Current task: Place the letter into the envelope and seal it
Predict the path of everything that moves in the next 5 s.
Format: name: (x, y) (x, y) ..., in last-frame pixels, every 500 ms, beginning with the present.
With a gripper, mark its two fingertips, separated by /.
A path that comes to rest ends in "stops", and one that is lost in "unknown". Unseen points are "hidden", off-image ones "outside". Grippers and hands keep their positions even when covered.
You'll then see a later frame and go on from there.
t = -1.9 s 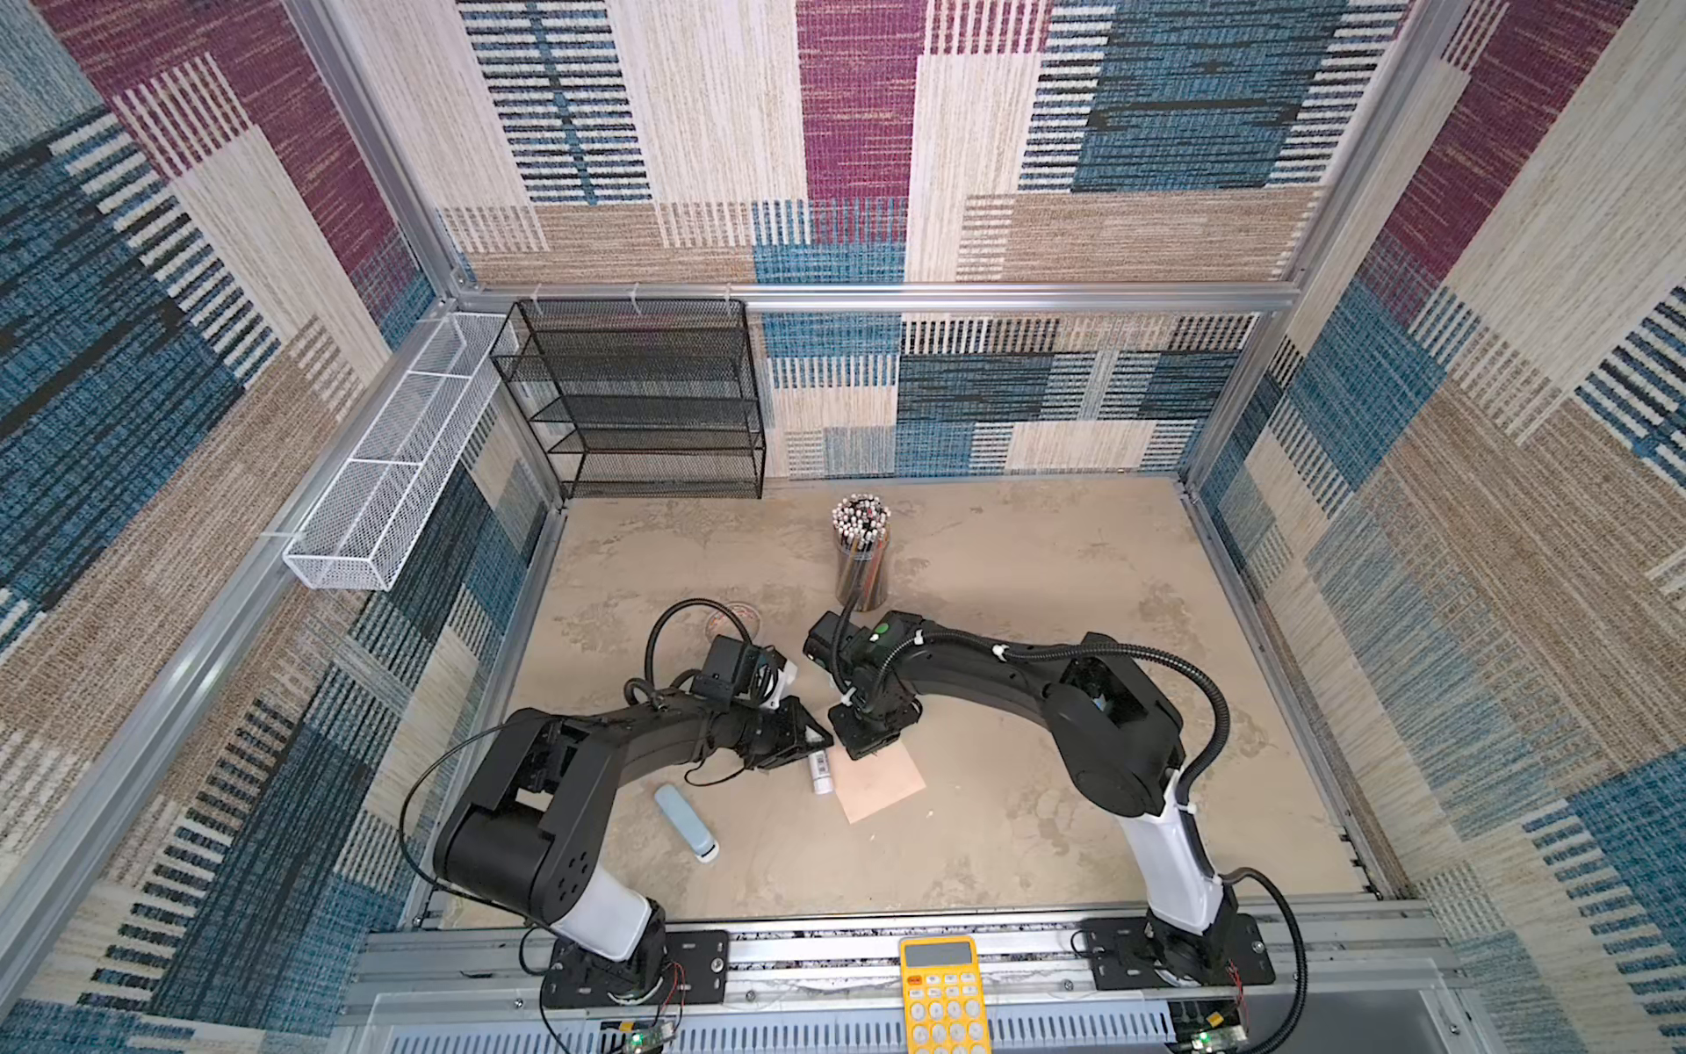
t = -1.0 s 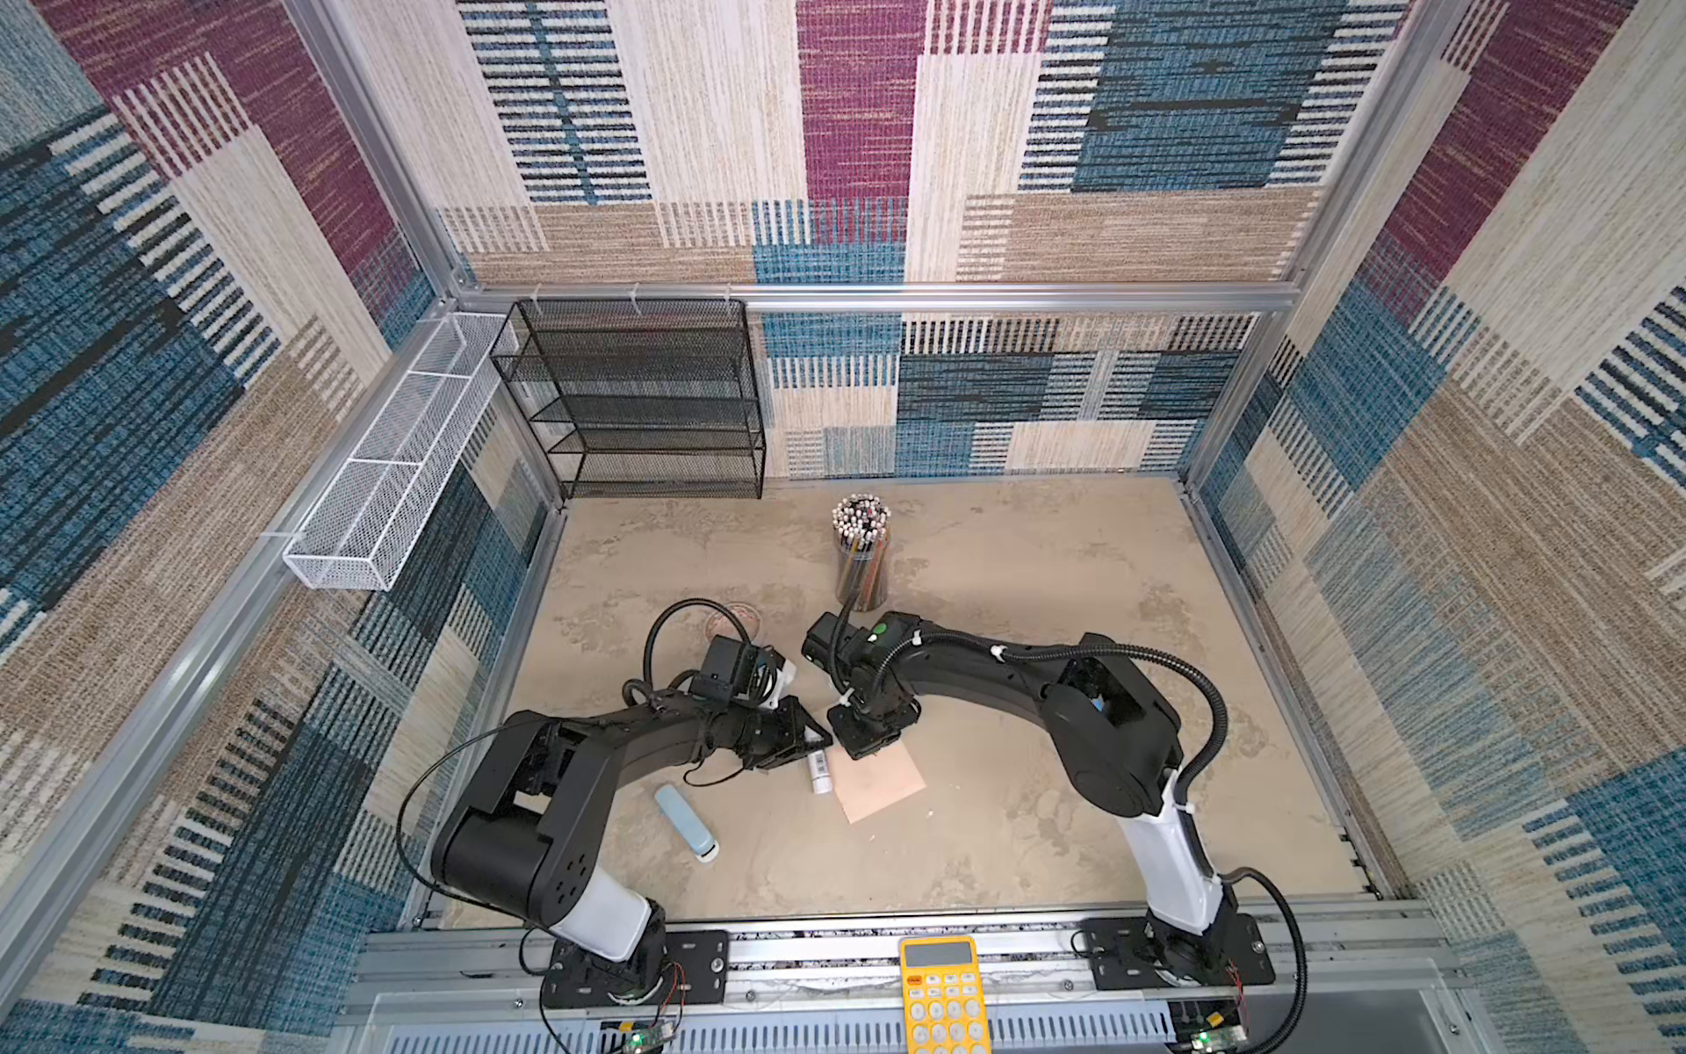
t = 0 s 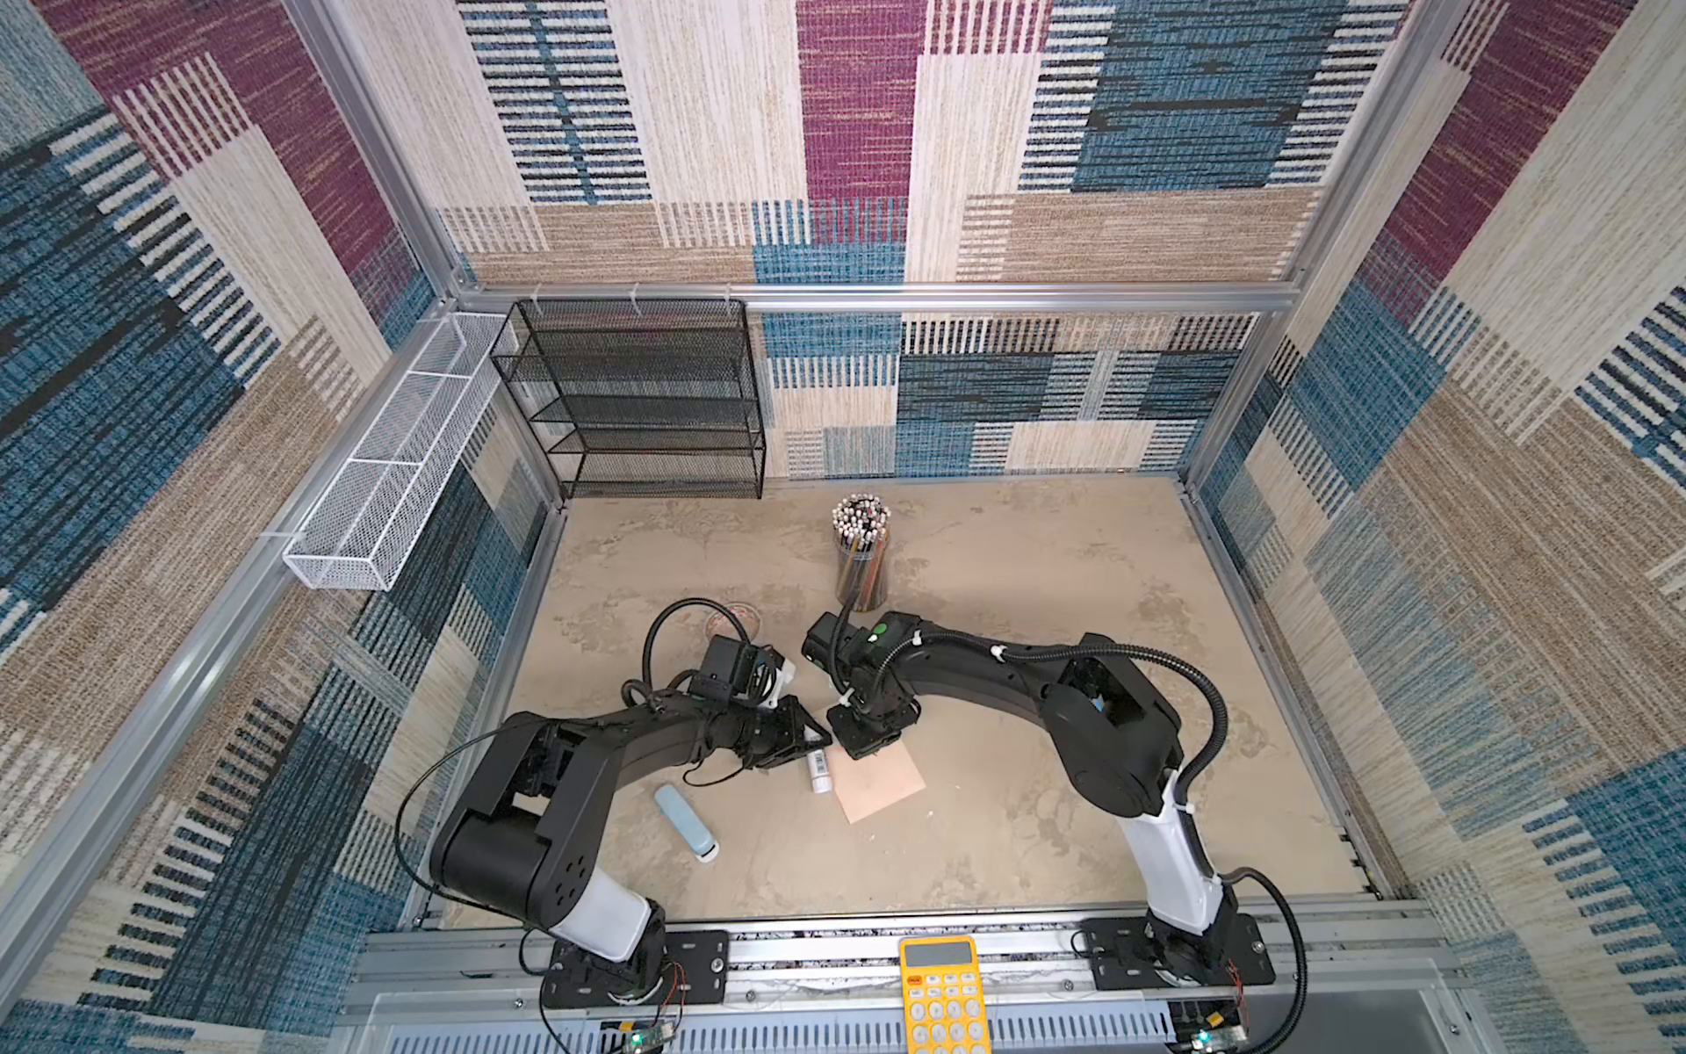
white glue stick: (817, 764) (817, 764) (817, 761) (818, 747) (819, 733) (819, 664) (825, 598) (851, 589) (863, 597) (869, 607) (873, 609)
robot's left gripper: (819, 746)/(829, 741) (819, 747)/(829, 742) (818, 747)/(828, 742) (816, 747)/(827, 742) (820, 727)/(830, 722) (818, 642)/(828, 641) (833, 573)/(843, 576) (859, 570)/(867, 576) (872, 578)/(878, 587) (881, 591)/(886, 601) (880, 587)/(891, 605)
robot's right gripper: (864, 757)/(870, 755) (864, 757)/(869, 755) (861, 759)/(869, 754) (857, 730)/(869, 724) (884, 670)/(899, 665) (919, 635)/(943, 618) (886, 657)/(908, 624) (878, 683)/(897, 644) (867, 656)/(884, 618) (856, 645)/(864, 621) (856, 639)/(860, 626)

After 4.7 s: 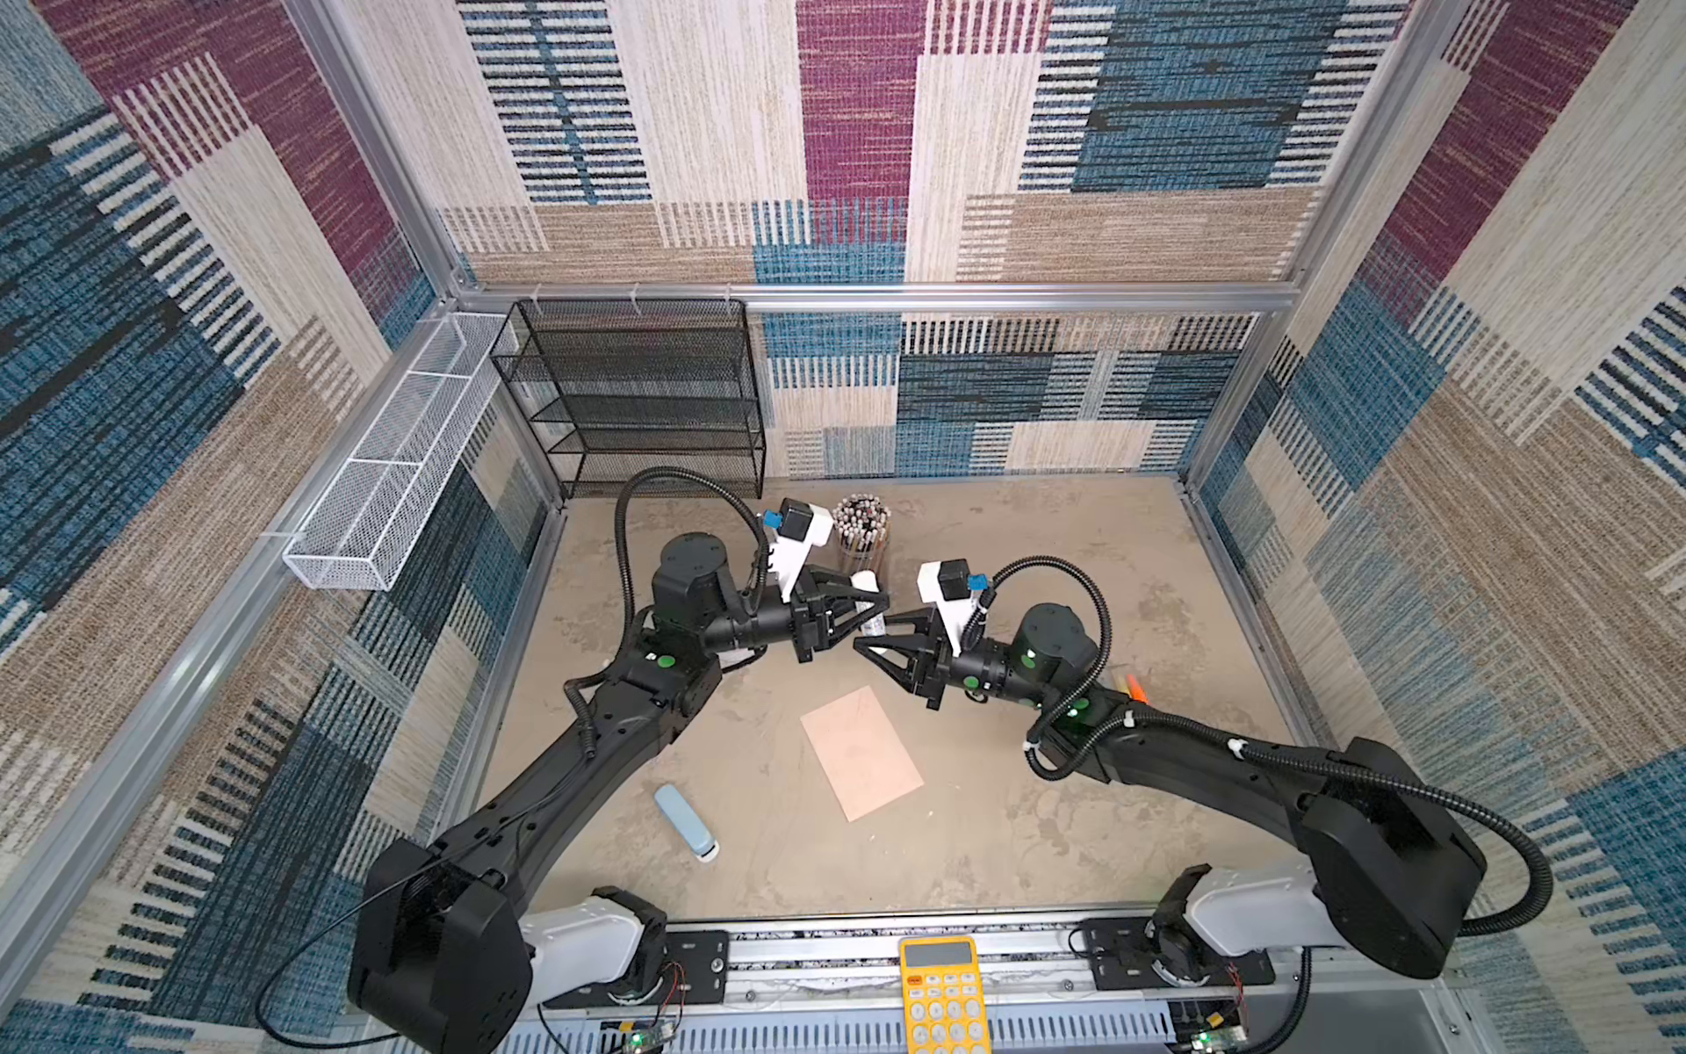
white glue stick: (872, 611) (874, 607) (876, 603) (876, 602) (873, 606) (870, 611) (869, 611) (863, 602) (859, 589) stops
robot's left gripper: (881, 591)/(887, 601) (883, 590)/(892, 604) (885, 594)/(891, 605) (881, 584)/(888, 593) (879, 591)/(885, 601) (879, 600)/(885, 610) (880, 603)/(886, 613) (865, 592)/(875, 602) (862, 577)/(874, 584) (839, 565)/(851, 570) (865, 580)/(871, 589)

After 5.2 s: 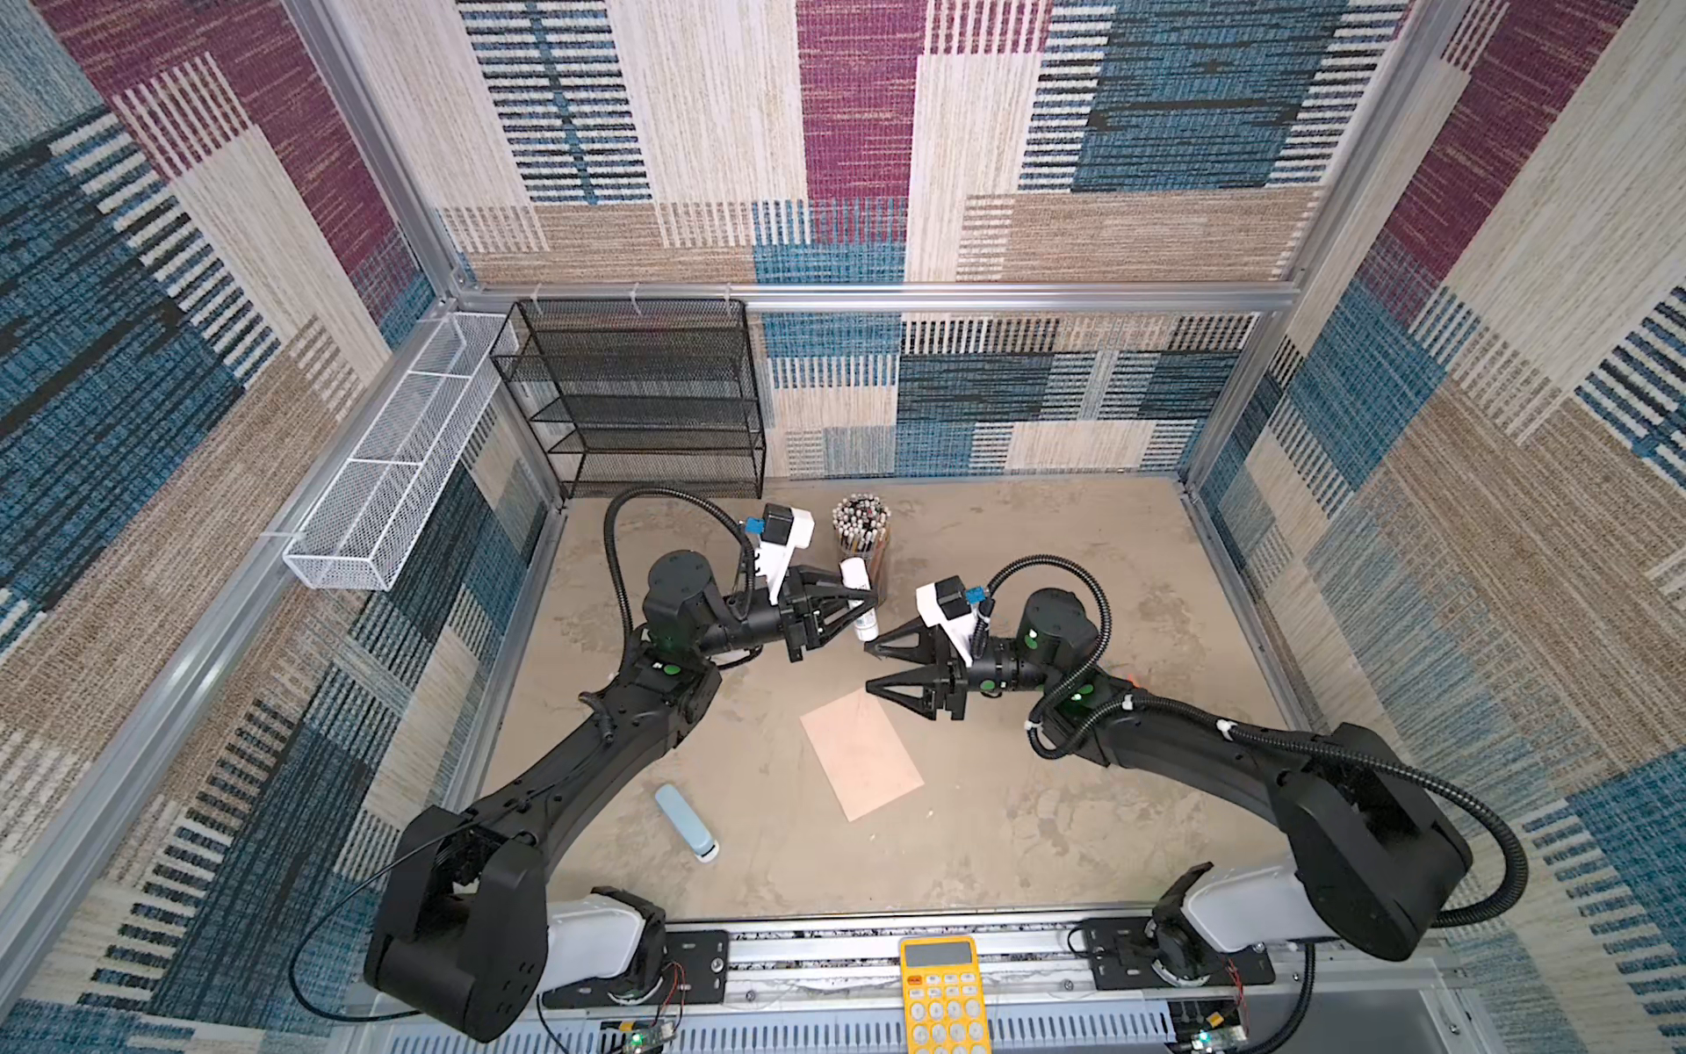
white glue stick: (861, 598) (867, 606) (869, 606) (874, 606) (875, 596) (870, 595) (858, 596) (823, 587) (838, 587) (853, 594) (860, 598)
robot's left gripper: (871, 587)/(875, 597) (879, 593)/(882, 604) (881, 596)/(884, 607) (886, 599)/(890, 610) (890, 586)/(899, 598) (875, 579)/(886, 590) (873, 586)/(885, 596) (806, 569)/(819, 575) (852, 572)/(857, 580) (864, 580)/(868, 589) (875, 587)/(877, 597)
robot's right gripper: (868, 684)/(867, 647) (867, 668)/(865, 634) (865, 657)/(863, 635) (865, 651)/(864, 637) (854, 632)/(861, 621) (858, 623)/(869, 612) (863, 628)/(875, 617) (889, 631)/(909, 602) (881, 662)/(883, 624) (877, 662)/(869, 621) (869, 647)/(862, 621)

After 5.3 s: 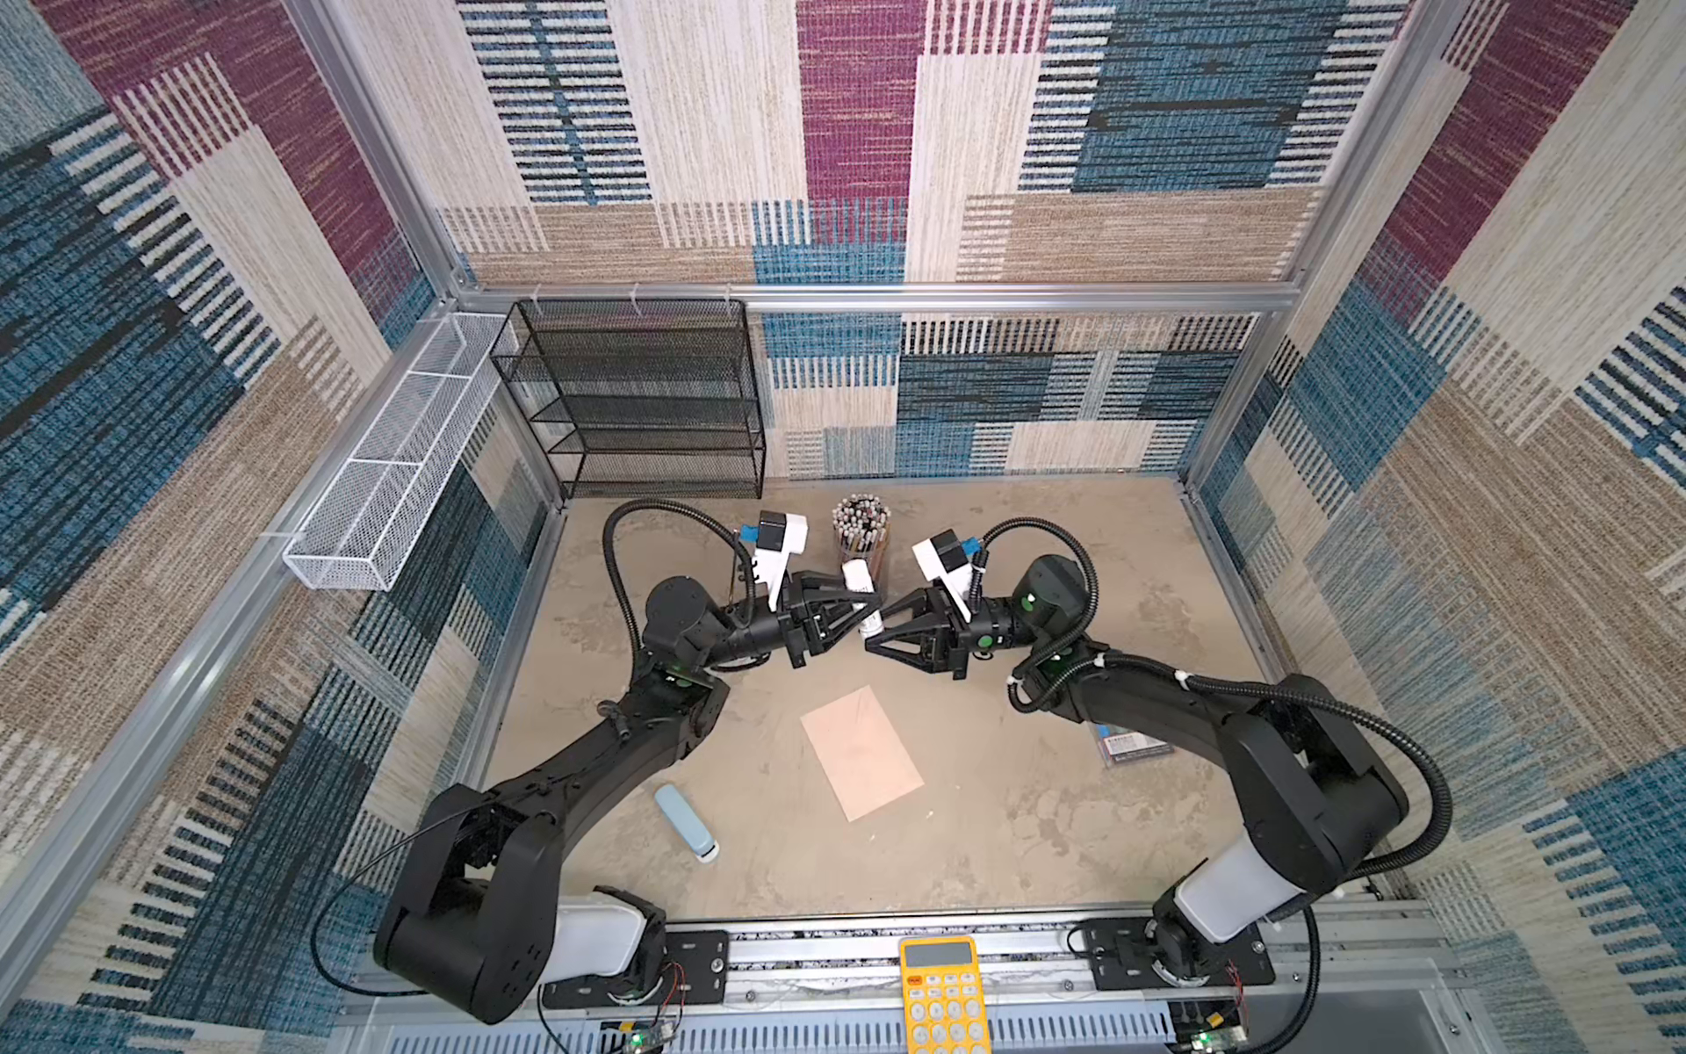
robot's left gripper: (876, 590)/(879, 599) (873, 589)/(879, 600) (869, 582)/(878, 592) (860, 585)/(872, 594) (843, 581)/(856, 588) (852, 567)/(861, 576) (877, 586)/(881, 598) (884, 592)/(887, 605) (890, 597)/(893, 610) (881, 586)/(888, 599) (871, 578)/(881, 589)
robot's right gripper: (866, 642)/(862, 628) (865, 635)/(863, 623) (853, 628)/(860, 616) (851, 628)/(865, 616) (860, 628)/(889, 601) (894, 633)/(911, 599) (891, 671)/(887, 635) (882, 656)/(876, 626) (877, 644)/(874, 632) (874, 630)/(873, 619) (852, 623)/(863, 612)

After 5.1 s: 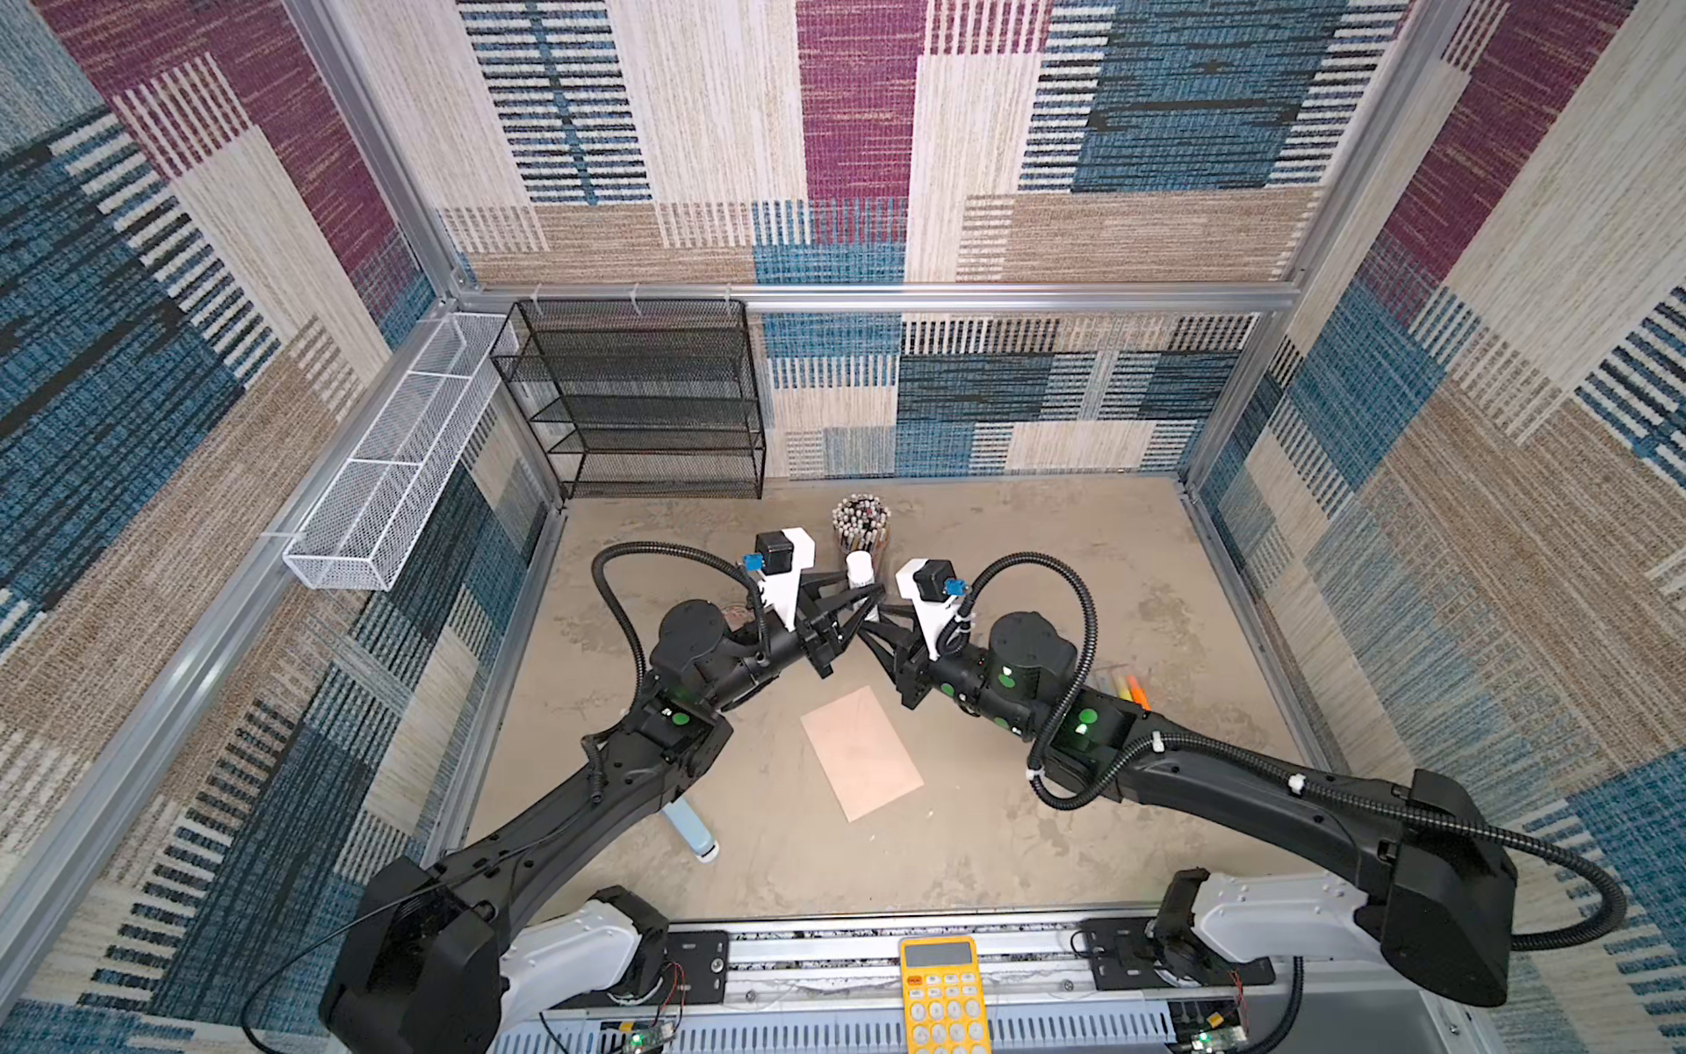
robot's left gripper: (869, 577)/(880, 588) (854, 582)/(866, 592) (832, 560)/(843, 568) (854, 564)/(860, 574) (858, 564)/(863, 574) (863, 568)/(867, 578) (865, 571)/(870, 581) (865, 569)/(872, 581) (848, 586)/(858, 597) (846, 587)/(857, 597) (836, 577)/(848, 585)
robot's right gripper: (854, 622)/(866, 611) (862, 629)/(884, 606) (907, 629)/(923, 597) (881, 651)/(877, 613) (872, 639)/(864, 606) (862, 627)/(856, 607) (860, 621)/(857, 609) (848, 618)/(849, 605) (845, 627)/(852, 614) (847, 628)/(858, 615) (868, 621)/(892, 589)

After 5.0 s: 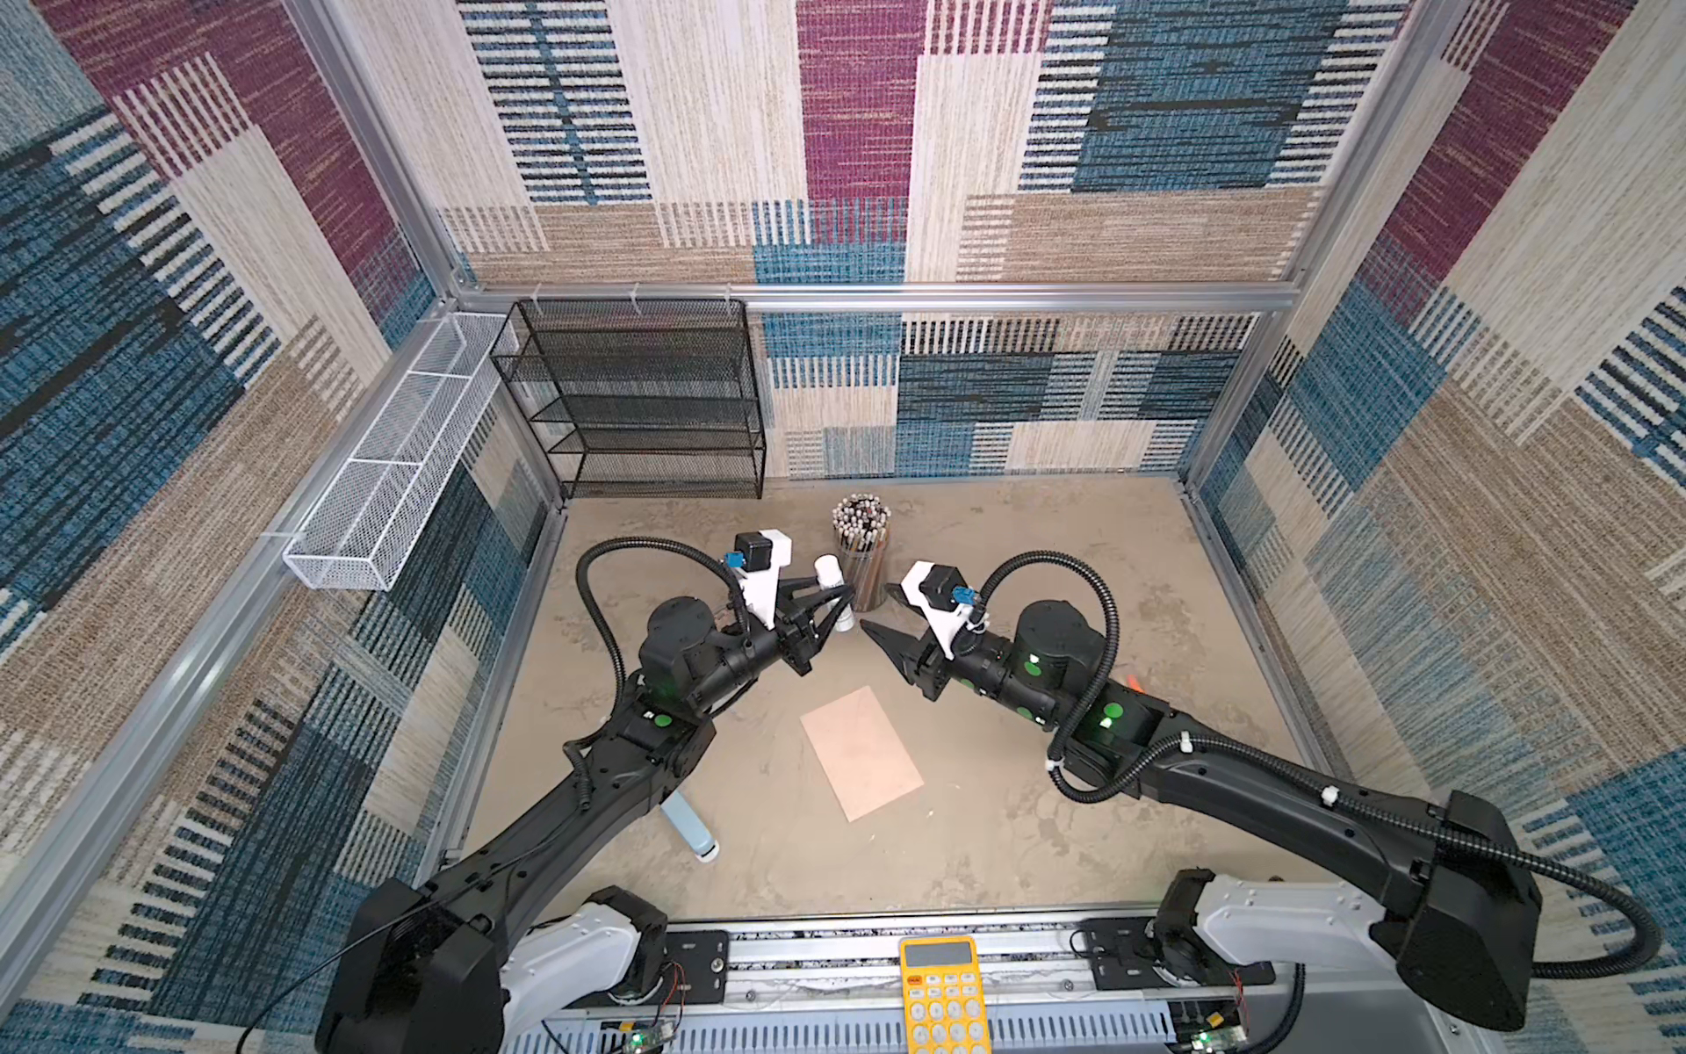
robot's left gripper: (838, 579)/(849, 587) (855, 563)/(862, 572) (869, 572)/(873, 582) (873, 576)/(876, 587) (878, 581)/(881, 593) (875, 578)/(880, 591) (869, 576)/(877, 589) (869, 580)/(878, 591) (872, 576)/(883, 586) (844, 561)/(856, 570) (859, 560)/(867, 570)
robot's right gripper: (864, 619)/(889, 588) (888, 644)/(896, 611) (881, 646)/(875, 613) (874, 638)/(866, 614) (871, 631)/(867, 618) (868, 628)/(864, 615) (864, 625)/(866, 611) (862, 628)/(869, 614) (861, 623)/(874, 611) (874, 619)/(902, 590) (892, 626)/(902, 595)

